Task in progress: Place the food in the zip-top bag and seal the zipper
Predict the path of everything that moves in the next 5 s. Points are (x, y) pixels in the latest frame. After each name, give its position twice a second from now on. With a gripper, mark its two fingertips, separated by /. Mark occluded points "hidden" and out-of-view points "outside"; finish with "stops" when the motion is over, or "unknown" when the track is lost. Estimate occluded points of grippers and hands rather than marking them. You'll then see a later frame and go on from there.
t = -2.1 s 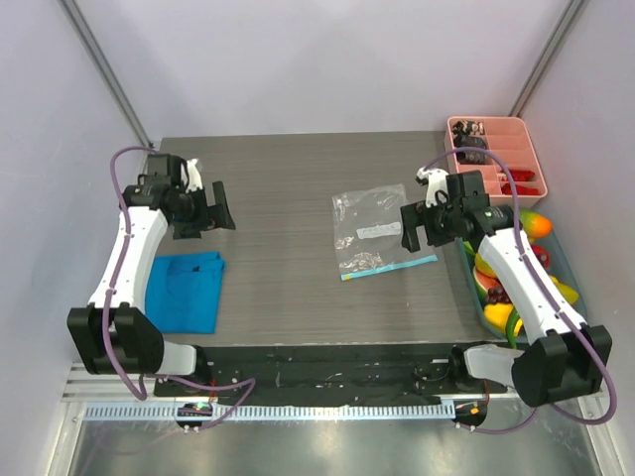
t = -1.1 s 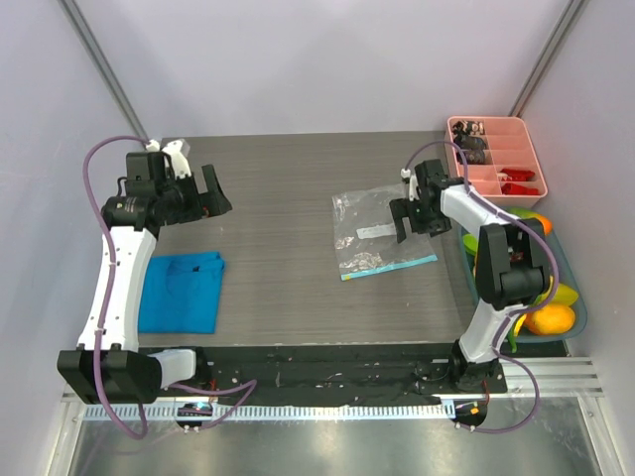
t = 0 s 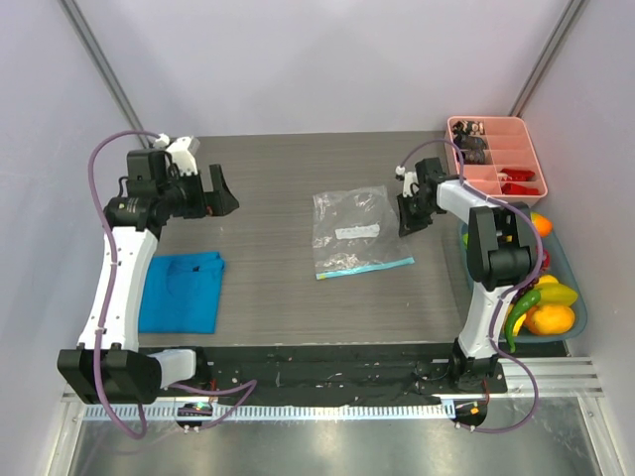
clear zip-top bag with blue zipper: (357, 232) (346, 230) (334, 229) (325, 233) (324, 233) (320, 229) (313, 223) (311, 223) (314, 229) stops
robot's left gripper: (206, 205)/(238, 203) (259, 231)/(281, 257) (311, 264)/(314, 296) (324, 247)/(328, 277) (324, 257)/(324, 282) (327, 266)/(327, 267) (336, 227)/(336, 227) (342, 227)/(342, 227) (346, 230)/(346, 230) stops
robot's right gripper: (400, 235)/(401, 235) (382, 241)/(382, 241) (375, 233)/(375, 233) (373, 233)/(373, 233) (373, 234)/(373, 234) (377, 227)/(377, 227) (403, 188)/(414, 192) (367, 209)/(380, 215) (363, 208)/(371, 212) (362, 206)/(370, 210) (358, 207)/(366, 211)

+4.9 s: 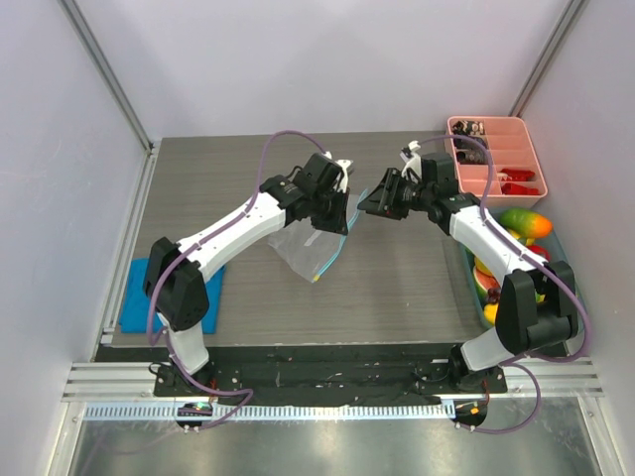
clear zip-top bag with blue zipper: (315, 233) (312, 235) (314, 241) (317, 244) stops
robot's left gripper: (346, 231)/(346, 231) (347, 232)/(347, 232) (349, 234)/(350, 234) (340, 224)/(341, 224) (339, 226)/(353, 231) (335, 225)/(345, 229) (337, 228)/(344, 231) (327, 229)/(336, 231) (330, 235)/(333, 236) (303, 214)/(303, 214) (299, 225)/(299, 225)
robot's right gripper: (359, 207)/(366, 211) (360, 209)/(366, 211) (352, 219)/(357, 221) (354, 227)/(355, 227) (349, 222)/(349, 222) (346, 219)/(346, 219) (348, 222)/(348, 222) (347, 224)/(347, 224) (345, 225)/(345, 225) (360, 236)/(360, 236) (364, 238)/(365, 237)

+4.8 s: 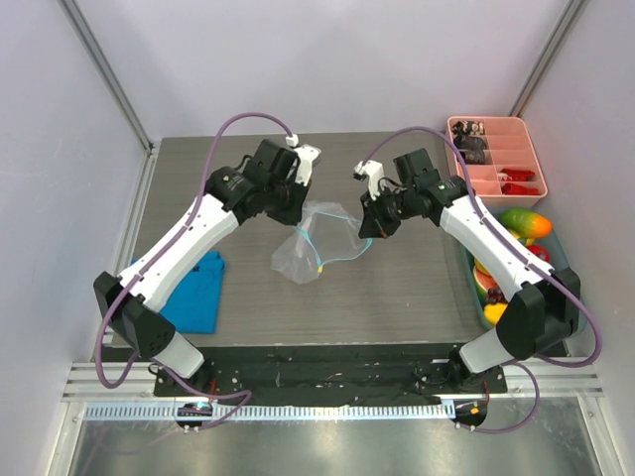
clear zip-top bag with blue zipper: (319, 241) (316, 249) (310, 247) (307, 241) (311, 241) (311, 242) (311, 244) (316, 243) (323, 251) (327, 262) (324, 260)
robot's left gripper: (298, 216)/(298, 216) (303, 236)/(303, 236) (316, 230)/(316, 230) (326, 220)/(326, 219) (329, 218)/(329, 218) (305, 222)/(314, 221) (308, 231)/(323, 231) (295, 227)/(296, 227) (295, 233)/(295, 233) (305, 252)/(305, 252) (309, 249)/(310, 249)
robot's right gripper: (363, 234)/(363, 234) (360, 239)/(375, 223) (365, 217)/(390, 204) (369, 221)/(393, 223) (344, 225)/(350, 226) (340, 224)/(340, 224) (335, 225)/(335, 225) (352, 234)/(352, 234) (373, 236)/(374, 235) (372, 252)/(387, 235) (464, 202)/(493, 185)

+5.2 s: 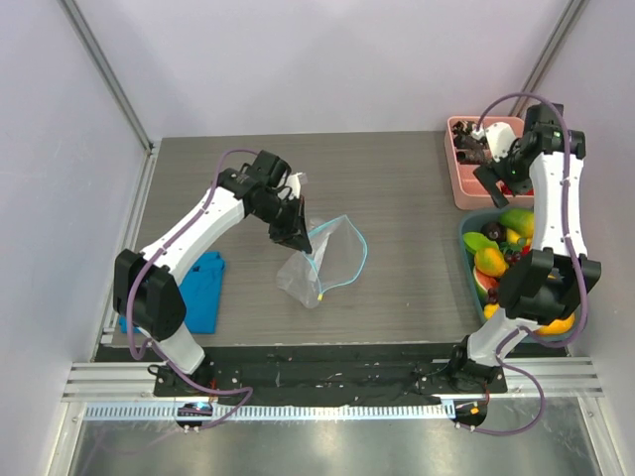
clear zip-top bag with blue zipper: (323, 260) (315, 259) (306, 258) (308, 256) (331, 248) (336, 250) (334, 249) (332, 249) stops
green and orange mango: (526, 223) (526, 223) (526, 224) (520, 207) (425, 141) (340, 198) (329, 236) (327, 270) stops
robot's left gripper: (310, 250)/(311, 250) (310, 250)/(310, 250) (310, 250)/(310, 250) (314, 246)/(314, 246) (335, 237)/(335, 237) (340, 232)/(340, 232) (335, 232)/(335, 232) (335, 232)/(335, 232) (334, 235)/(334, 234) stops
robot's right gripper: (497, 205)/(527, 184) (513, 225)/(538, 202) (515, 231)/(532, 214) (506, 200)/(524, 188) (415, 136)/(428, 135) (329, 200)/(338, 193) (342, 230)/(354, 219) (342, 227)/(364, 211) (445, 227)/(476, 215) (476, 265)/(505, 251) (480, 265)/(500, 255)

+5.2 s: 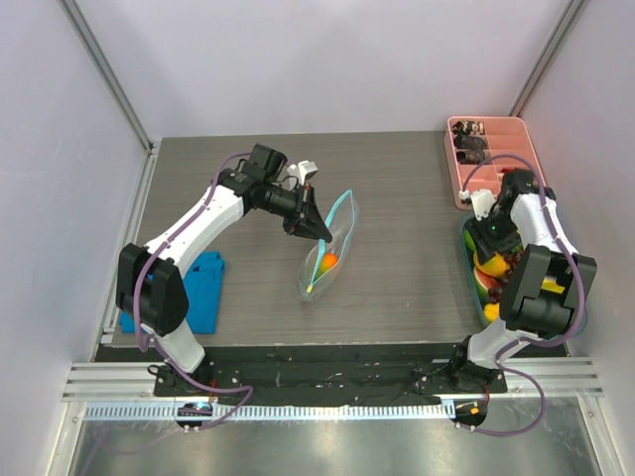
yellow-green papaya: (491, 262) (493, 227) (485, 229) (480, 229) (480, 228) (480, 225) (461, 194) (373, 174) (332, 216) (335, 244) (327, 273)
robot's right gripper: (484, 261)/(497, 254) (486, 214)/(486, 214) (433, 181)/(440, 178) (473, 220)/(504, 214) (467, 220)/(498, 230) (472, 225)/(493, 237) (465, 192)/(481, 206) (360, 157)/(376, 149) (322, 223)/(338, 207) (334, 250)/(353, 222) (368, 210)/(396, 188)

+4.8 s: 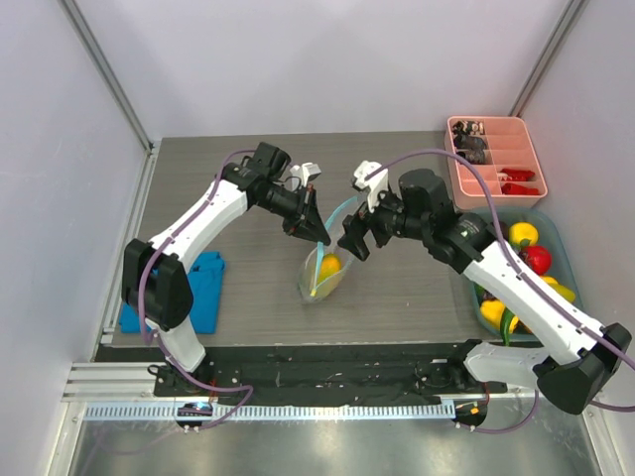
bunch of dark red grapes: (507, 275) (507, 275) (507, 275) (507, 275) (507, 275) (507, 275) (504, 272) (504, 249) (468, 209) (363, 172) (329, 221)
robot's right gripper: (340, 240)/(362, 212) (455, 218)/(486, 211) (517, 268)/(551, 259) (513, 261)/(543, 260) (496, 272)/(527, 274) (492, 274)/(526, 279) (505, 268)/(508, 269) (514, 242)/(515, 242) (489, 186)/(490, 186) (374, 147)/(374, 146) (334, 211)/(334, 210)

